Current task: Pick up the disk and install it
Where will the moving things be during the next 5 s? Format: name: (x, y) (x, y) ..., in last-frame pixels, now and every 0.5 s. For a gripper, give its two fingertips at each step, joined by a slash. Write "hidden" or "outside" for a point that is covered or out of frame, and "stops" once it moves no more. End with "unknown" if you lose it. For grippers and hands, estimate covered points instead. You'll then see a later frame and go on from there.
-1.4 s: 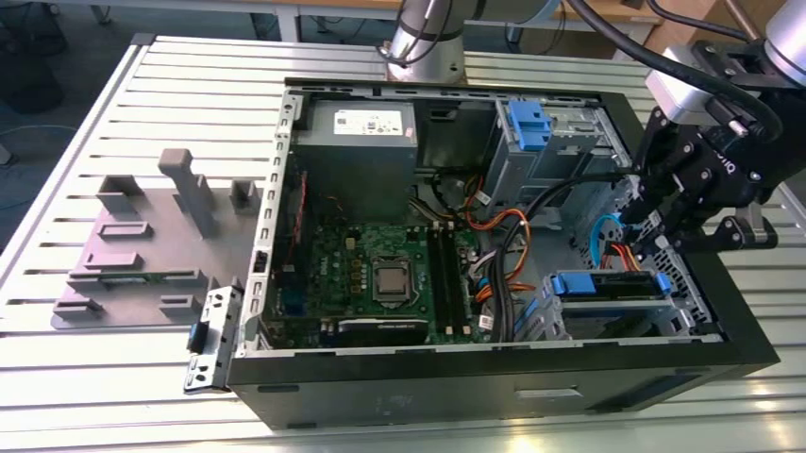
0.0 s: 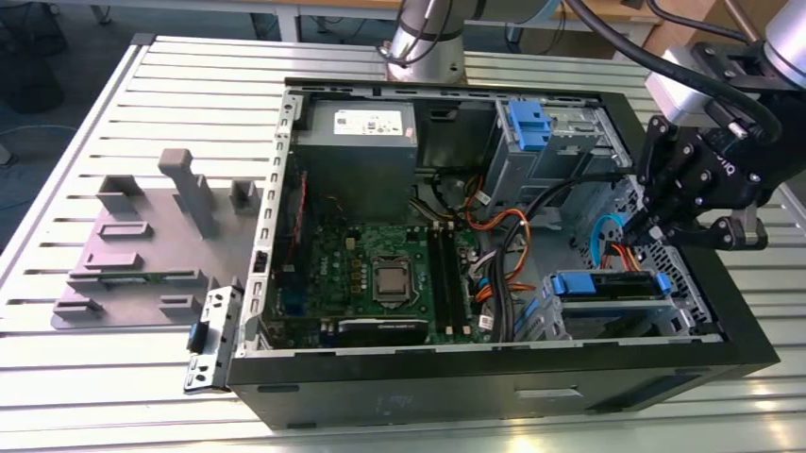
gripper: (646, 233)/(649, 238) (647, 238)/(650, 244) (649, 248)/(652, 254) (648, 256)/(651, 262) (646, 260)/(649, 266) (643, 263)/(646, 269) (641, 265)/(644, 271) (640, 267)/(643, 273) (638, 269)/(641, 275) stops

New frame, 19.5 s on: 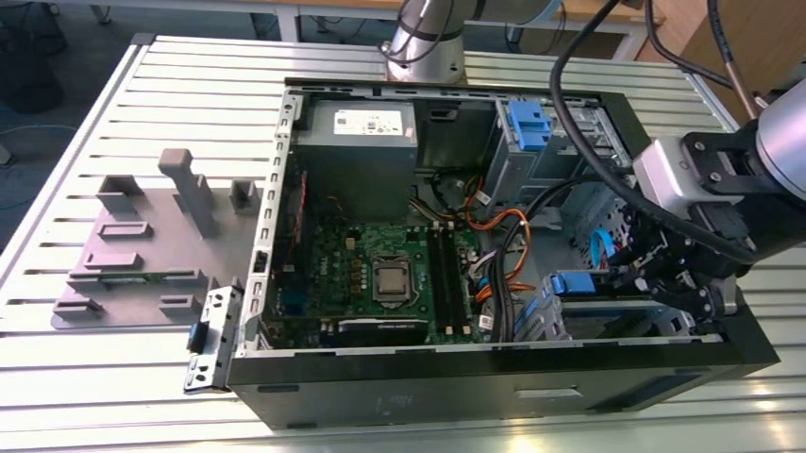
gripper: (632, 266)/(637, 280) (631, 263)/(639, 283) (637, 256)/(645, 276) (640, 253)/(648, 273) (643, 262)/(644, 263) (641, 263)/(641, 264) (636, 268)/(636, 269) (634, 271)/(634, 271) (636, 271)/(636, 272) (638, 269)/(638, 270) (648, 258)/(648, 259)

